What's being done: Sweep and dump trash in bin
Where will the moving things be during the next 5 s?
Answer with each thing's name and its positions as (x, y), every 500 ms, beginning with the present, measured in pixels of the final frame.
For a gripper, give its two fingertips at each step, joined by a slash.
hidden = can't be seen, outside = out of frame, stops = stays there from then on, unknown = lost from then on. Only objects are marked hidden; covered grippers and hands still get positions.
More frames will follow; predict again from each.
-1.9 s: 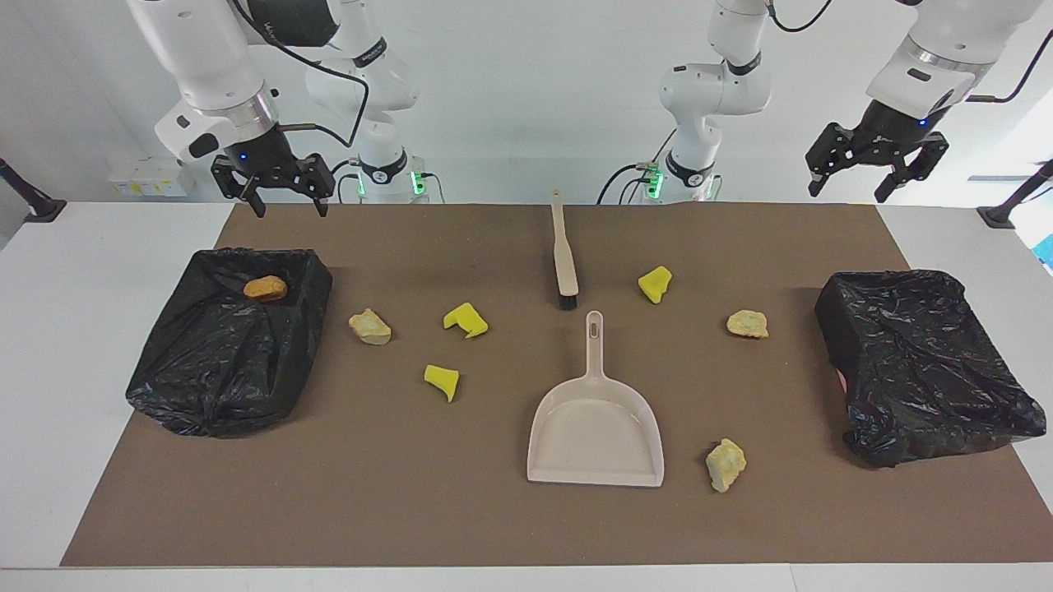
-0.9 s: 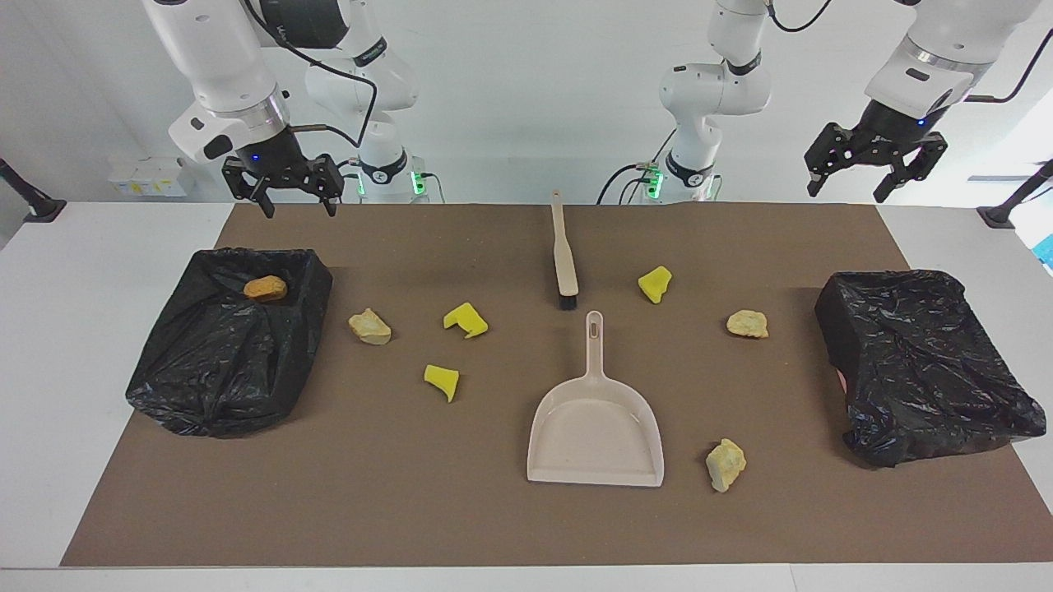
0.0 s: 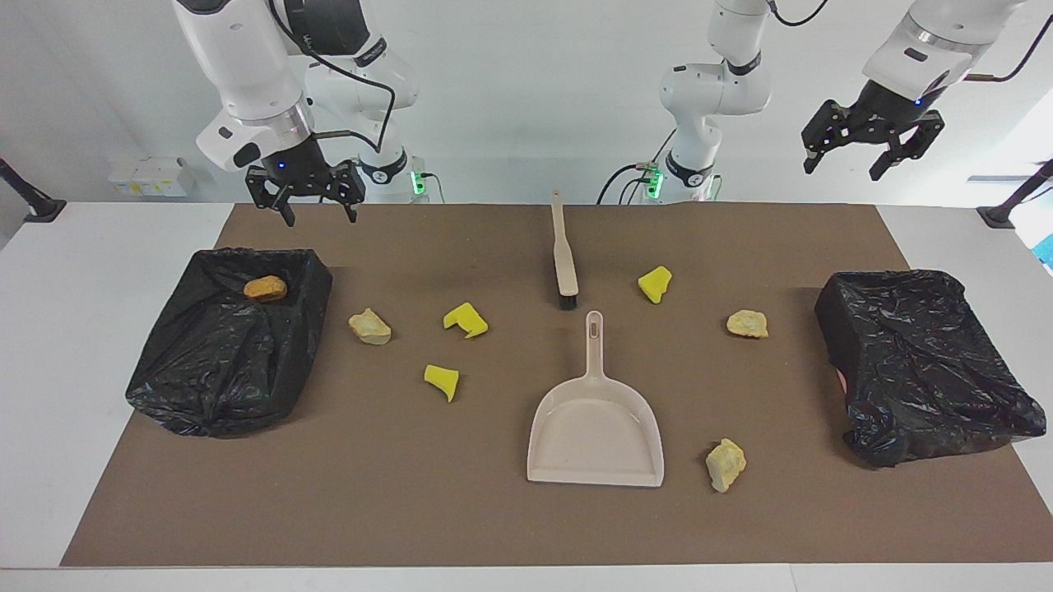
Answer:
beige dustpan: (596, 419) (596, 419) (596, 419) (596, 419) (596, 419) (596, 419) (597, 420) (598, 424) (594, 431) (587, 442) (572, 436)
robot's left gripper: (812, 169)/(874, 174) (814, 161)/(876, 166) (794, 157)/(855, 164) (713, 155)/(769, 162) (657, 164)/(706, 171) (626, 179)/(672, 186) (609, 184)/(654, 191) (595, 188)/(638, 194) (574, 195)/(615, 200) (561, 205)/(601, 209) (540, 220)/(578, 221)
robot's right gripper: (293, 222)/(350, 218) (341, 245)/(396, 241) (424, 291)/(476, 283) (514, 318)/(563, 311) (560, 346)/(604, 344) (574, 338)/(606, 336) (573, 341)/(601, 340) (578, 348)/(594, 347) (575, 352)/(591, 352) (556, 357)/(573, 355) (523, 349)/(539, 344)

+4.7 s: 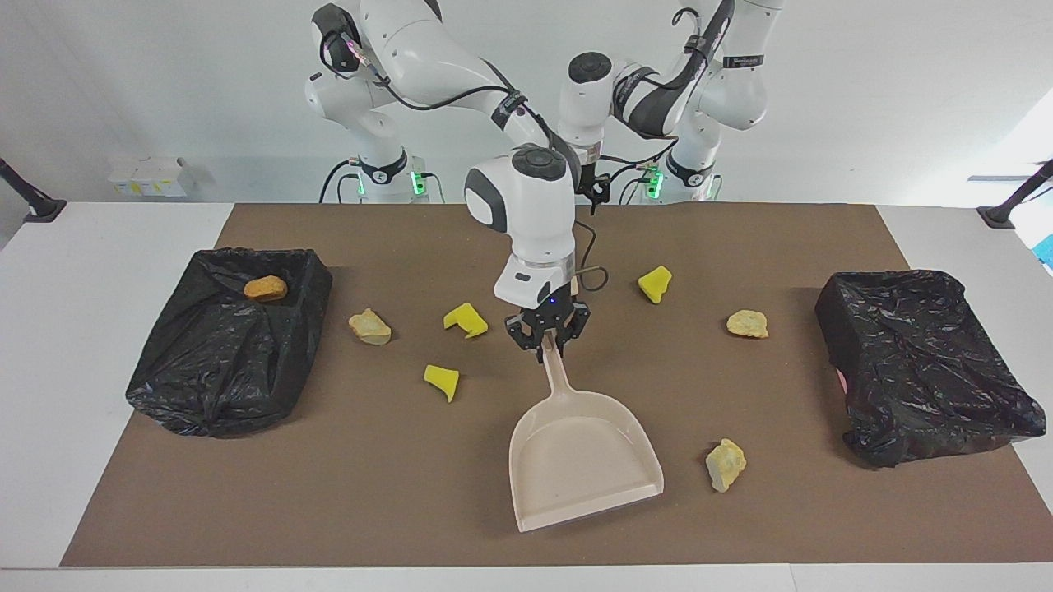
beige dustpan: (581, 447) (565, 425) (552, 394) (547, 376) (542, 361) (537, 351) (538, 346) (545, 332) (548, 319) stops
beige hand brush: hidden (563, 255) (563, 256) (583, 258) (638, 270) (707, 274) (761, 277) (747, 284) (692, 289) (689, 274) (686, 253)
small oval bread piece: (747, 324) (747, 324) (747, 324) (747, 324) (747, 324) (747, 324) (747, 324) (738, 325) (679, 334) (665, 335) (665, 335)
robot's left gripper: (549, 211)/(589, 214) (544, 223)/(574, 224) (554, 225)/(565, 225) (570, 224)/(581, 224) (619, 238)/(630, 236) (678, 240)/(689, 235) (729, 248)/(738, 241) (722, 254)/(732, 248) (671, 254)/(682, 252) (666, 236)/(677, 233) (653, 223)/(662, 217)
robot's right gripper: (540, 360)/(557, 356) (510, 341)/(525, 334) (484, 326)/(497, 316) (472, 322)/(481, 309) (468, 320)/(475, 306) (464, 316)/(470, 302) (465, 315)/(470, 302) (471, 316)/(474, 303) (477, 307)/(479, 293) stops

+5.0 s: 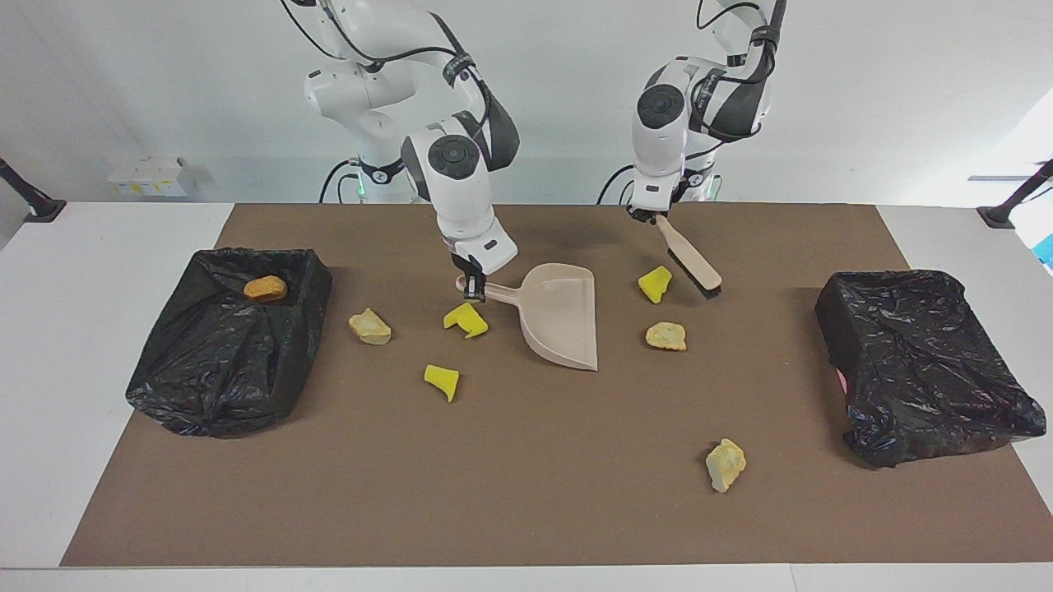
beige hand brush: (686, 252) (668, 262) (653, 289) (610, 284) (607, 280) (657, 333) (714, 390) (758, 438) (772, 465) (760, 460) (726, 417)
yellow sponge piece: (655, 285) (651, 289) (627, 310) (586, 314) (573, 309) stops
small oval bread piece: (665, 335) (663, 337) (652, 346) (629, 354) stops
pale bread chunk: (726, 465) (726, 465) (726, 465) (726, 465) (726, 465) (726, 465) (726, 465) (726, 465) (726, 465) (720, 456) (697, 420)
robot's left gripper: (651, 223)/(661, 217) (636, 237)/(645, 231) (633, 258)/(643, 255) (600, 246)/(611, 247) (600, 240)/(612, 240) (646, 284)/(659, 285) (711, 342)/(726, 345) (769, 388)/(784, 392) (770, 413)/(785, 417) (767, 415)/(782, 419) (748, 377)/(761, 383)

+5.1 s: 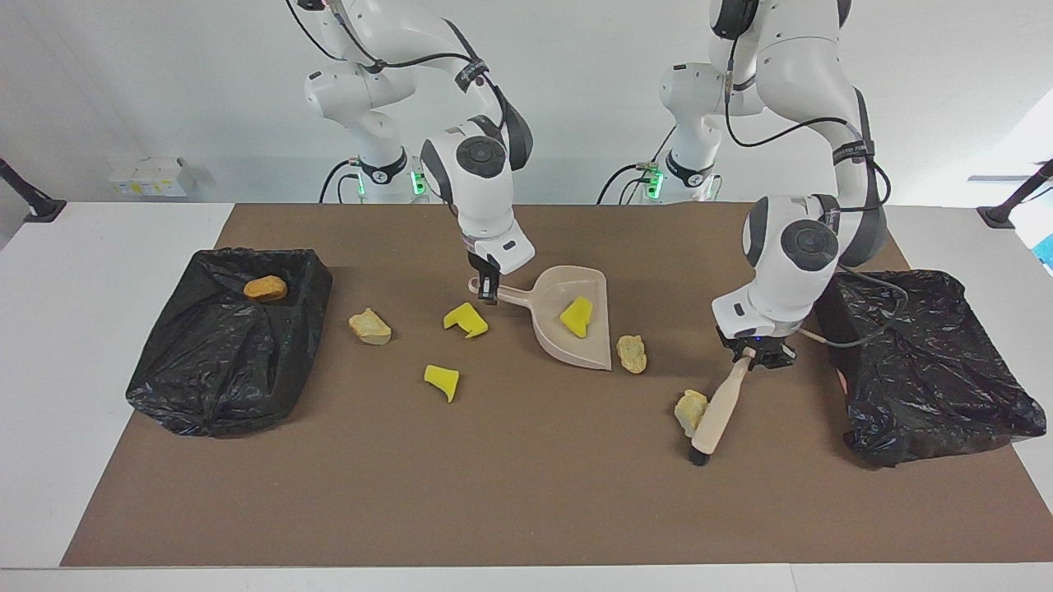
beige dustpan: (563, 314) (566, 316) (566, 317) (566, 319) (552, 320) (538, 321) (508, 311) (470, 303) (401, 292) (304, 283) (236, 292)
beige hand brush: (719, 408) (661, 352) (619, 320) (605, 311) (614, 292) (626, 272) (607, 242) (586, 227) (579, 220) stops
yellow sponge piece: (576, 316) (581, 317) (565, 305) (557, 306) (542, 307) (526, 307) (497, 300) (455, 295) (390, 285) (294, 277) (227, 281)
small oval bread piece: (632, 354) (617, 331) (595, 291) (592, 291) (580, 294) (567, 297) (540, 285) (500, 276) (435, 264) (343, 255) (282, 267)
pale bread chunk: (693, 413) (638, 355) (599, 325) (583, 324) (572, 327) (561, 330) (534, 323) (493, 315) (427, 302) (330, 293) (262, 301)
robot's left gripper: (739, 362)/(752, 368) (681, 311)/(692, 317) (636, 281)/(646, 285) (608, 269)/(619, 272) (607, 257)/(619, 259) (611, 230)/(623, 229) (594, 205)/(606, 204) (573, 195)/(583, 195) (566, 190)/(576, 189) stops
robot's right gripper: (491, 304)/(493, 291) (496, 301)/(498, 289) (495, 303)/(497, 291) (494, 304)/(497, 291) (482, 308)/(486, 295) (461, 307)/(464, 294) (427, 305)/(429, 291) (379, 304)/(381, 289) (306, 298)/(307, 283) (208, 285)/(212, 271) (128, 279)/(137, 265)

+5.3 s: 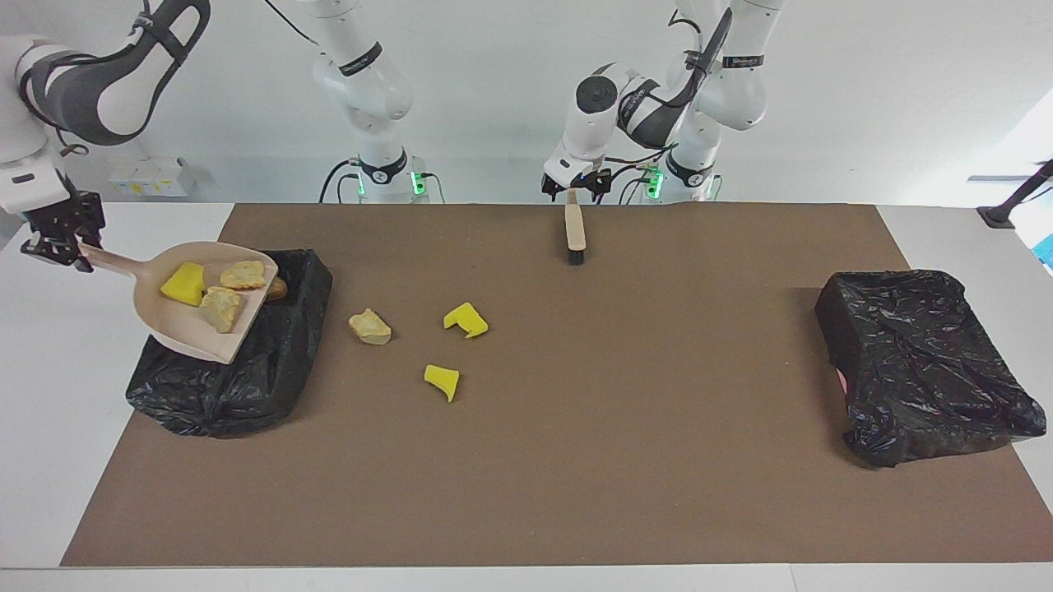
beige dustpan: (192, 298) (170, 300) (147, 307) (136, 299) (128, 281) (148, 276) (191, 284) (241, 299) (305, 317) (386, 340) (476, 367)
yellow sponge piece: (184, 285) (167, 285) (166, 297) (171, 296) (175, 288) hidden hidden (206, 309) stops
small oval bread piece: (244, 275) (226, 282) (225, 291) (227, 293) (227, 292) hidden hidden hidden (227, 289) stops
pale bread chunk: (219, 307) (203, 312) (196, 326) (206, 334) (220, 335) hidden hidden hidden (220, 335) stops
robot's left gripper: (553, 200)/(589, 200) (573, 237)/(615, 239) (626, 259)/(674, 264) (695, 253)/(751, 258) (753, 208)/(812, 213) (770, 185)/(828, 189) (801, 185)/(860, 190) stops
robot's right gripper: (86, 268)/(97, 255) (61, 258)/(73, 244) (50, 255)/(64, 242) (39, 240)/(56, 228) (23, 205)/(40, 192) (42, 196)/(56, 182) (78, 208)/(92, 194) (156, 227)/(173, 216) (247, 232)/(266, 226) (355, 255)/(374, 251) (457, 287)/(474, 284)

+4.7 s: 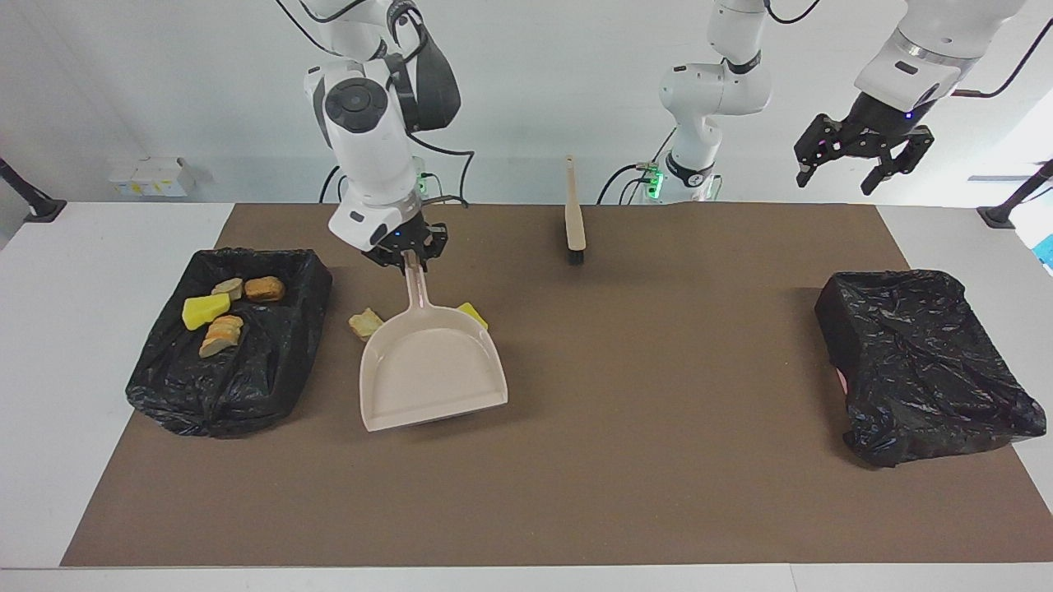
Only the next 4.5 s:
beige dustpan: (429, 355) (519, 376) (587, 388) (596, 395) stops
robot's left gripper: (804, 183)/(865, 189) (805, 183)/(865, 189) (805, 183)/(866, 189) (805, 183)/(866, 189) (799, 185)/(860, 192) (748, 218)/(809, 227) (667, 267)/(724, 278) (620, 301)/(672, 312) (589, 319)/(638, 329) (580, 326)/(626, 333)
robot's right gripper: (407, 272)/(424, 269) (506, 295)/(522, 293) (574, 319)/(590, 318) (573, 317)/(605, 315) (541, 246)/(589, 244) (532, 200)/(578, 201) (533, 181)/(574, 183) (553, 191)/(590, 193) (560, 174)/(595, 175) (555, 177)/(582, 178)

